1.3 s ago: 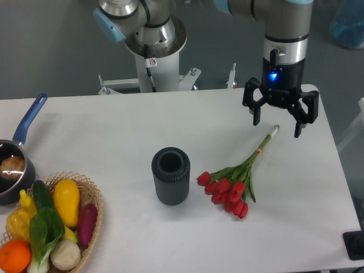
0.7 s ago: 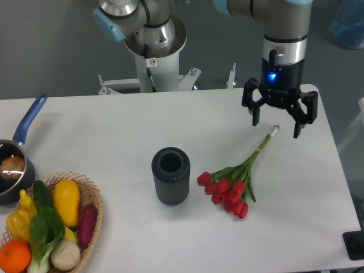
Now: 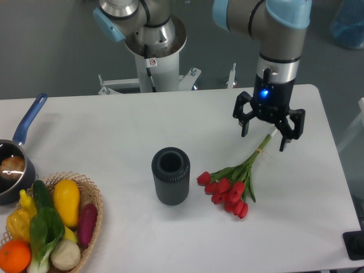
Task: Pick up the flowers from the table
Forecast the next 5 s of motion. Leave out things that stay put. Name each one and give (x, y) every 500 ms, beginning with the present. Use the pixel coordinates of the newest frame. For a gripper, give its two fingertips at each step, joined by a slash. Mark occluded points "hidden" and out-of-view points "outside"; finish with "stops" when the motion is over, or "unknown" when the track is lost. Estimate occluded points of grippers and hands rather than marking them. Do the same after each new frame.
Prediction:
gripper: (282, 148)/(247, 135) (271, 159)/(239, 145) (266, 169)/(236, 154) (263, 172)/(235, 156) (260, 177)/(233, 161) (255, 180)/(229, 164) (253, 178)/(228, 162) (251, 179)/(226, 163) (246, 178)/(229, 167) (244, 177)/(232, 169) (244, 176)/(237, 171)

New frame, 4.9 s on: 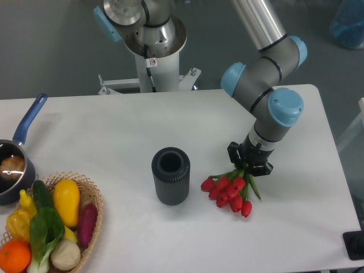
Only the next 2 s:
red tulip bouquet: (238, 179) (244, 183) (247, 188) (241, 185) (235, 177)
gripper: (242, 175)/(236, 171) (250, 176)/(243, 171) (258, 182)/(248, 177) (254, 181)/(242, 175) (247, 177)/(234, 170)

